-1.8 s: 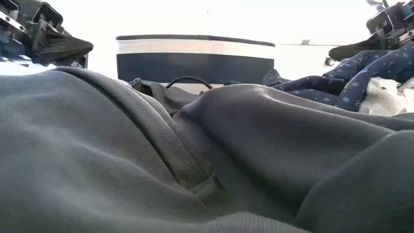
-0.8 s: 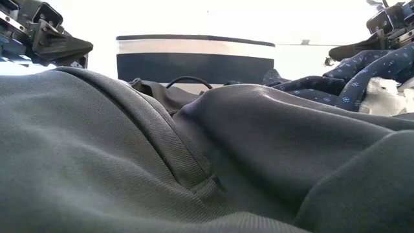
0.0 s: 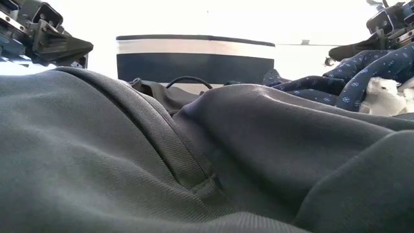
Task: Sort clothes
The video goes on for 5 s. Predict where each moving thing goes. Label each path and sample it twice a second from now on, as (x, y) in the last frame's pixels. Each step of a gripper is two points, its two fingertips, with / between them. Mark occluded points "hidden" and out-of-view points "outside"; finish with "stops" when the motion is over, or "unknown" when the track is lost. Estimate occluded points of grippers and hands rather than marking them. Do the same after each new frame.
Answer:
navy patterned shirt: (346, 81) (346, 81) (346, 81) (346, 81) (346, 81) (346, 81) (346, 81) (328, 74) (261, 52) (249, 44) (233, 42)
robot's left gripper: (92, 47)/(92, 47) (96, 16)/(96, 16) (104, 21)/(104, 21) (104, 22)/(104, 22) (104, 22)/(104, 22) (104, 22)/(104, 21) (105, 27)/(105, 27) (104, 19)/(104, 19) (95, 9)/(94, 9) stops
robot's right gripper: (329, 54)/(329, 54) outside outside outside (290, 9)/(290, 9) outside/(301, 3) (280, 80)/(284, 88) (269, 78)/(269, 79) outside outside outside

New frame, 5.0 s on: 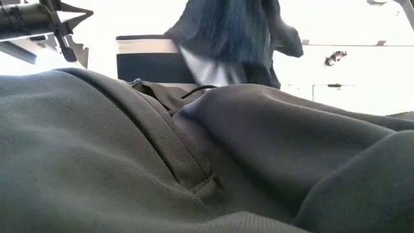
navy patterned shirt: (233, 42) (304, 42) (300, 44) (306, 44) (289, 31) (245, 18) (223, 24) hidden hidden hidden hidden
dark grey drawstring garment: (201, 155) (201, 155) (201, 155) (201, 155) (201, 155) (201, 155) (201, 155) (201, 155) (201, 155) (201, 155) (206, 126)
robot's left gripper: (96, 11)/(96, 11) outside outside outside outside outside outside (174, 34)/(176, 33) (164, 2)/outside (123, 16)/(127, 6) (122, 121)/(143, 114)
robot's right gripper: outside outside outside outside outside outside outside (219, 16)/(224, 20) outside/(246, 6) outside outside

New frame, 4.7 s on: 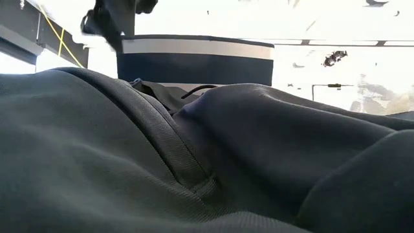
dark grey drawstring garment: (201, 155) (210, 107) (220, 59) (230, 10) (203, 17) (206, 21) hidden hidden hidden hidden hidden
robot's left gripper: (121, 57)/(131, 44) (139, 138)/(153, 134) outside outside outside (197, 49)/(198, 48) (198, 67)/(204, 62) outside (89, 18)/(100, 12) (31, 83)/(48, 89) (25, 117)/(30, 119)

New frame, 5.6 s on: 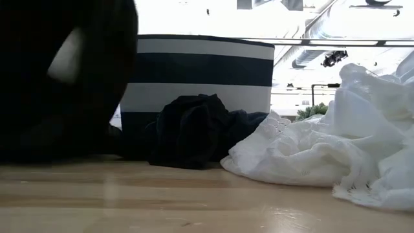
black garment with white tag: (63, 78) (171, 2) (189, 14) (209, 21) hidden hidden hidden hidden hidden hidden hidden
black Puma underwear: hidden (58, 138) (58, 138) (58, 138) (58, 138) (58, 138) (58, 138) (58, 138) (58, 138) (58, 138) (56, 128)
robot's left gripper: outside outside outside outside (190, 99)/(190, 99) (180, 94)/(183, 91) (157, 32)/(164, 24) (115, 15)/(123, 7) (31, 72)/(45, 72) (19, 123)/(34, 125) (15, 154)/(18, 154)

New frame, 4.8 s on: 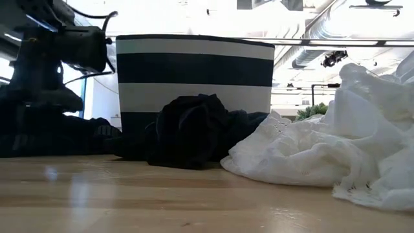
black Puma underwear: (58, 137) (53, 115) hidden hidden (221, 30) hidden hidden hidden hidden hidden hidden
robot's left gripper: (7, 153)/(22, 155) (37, 65)/(38, 65) outside outside (198, 74)/(199, 73) (183, 48)/(189, 39) (136, 11)/(143, 2) (121, 11)/(129, 3) (122, 12)/(129, 5) (123, 9)/(129, 2) (121, 5)/outside
robot's right gripper: outside outside outside outside outside outside (191, 44)/(197, 52) (213, 124)/(221, 125) (221, 53)/(228, 57) outside (184, 89)/(179, 96)

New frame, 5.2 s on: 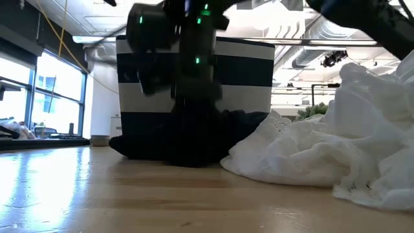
small black garment: (178, 140) (178, 85) (187, 7) (199, 14) (189, 28) hidden hidden hidden hidden hidden hidden
small dark blue garment: (226, 132) (225, 131) (222, 130) (222, 130) (222, 130) (222, 130) (222, 130) (212, 105) (188, 43) (194, 15) (225, 29)
robot's left gripper: (115, 7)/outside (114, 6)/outside outside outside outside outside outside outside outside stops
robot's right gripper: (193, 149)/(191, 147) (186, 47)/(186, 47) outside outside (169, 37)/(175, 45) outside/(216, 1) (247, 33)/(248, 47) (238, 136)/(250, 137) (216, 68)/(216, 70) outside (236, 69)/(237, 70)

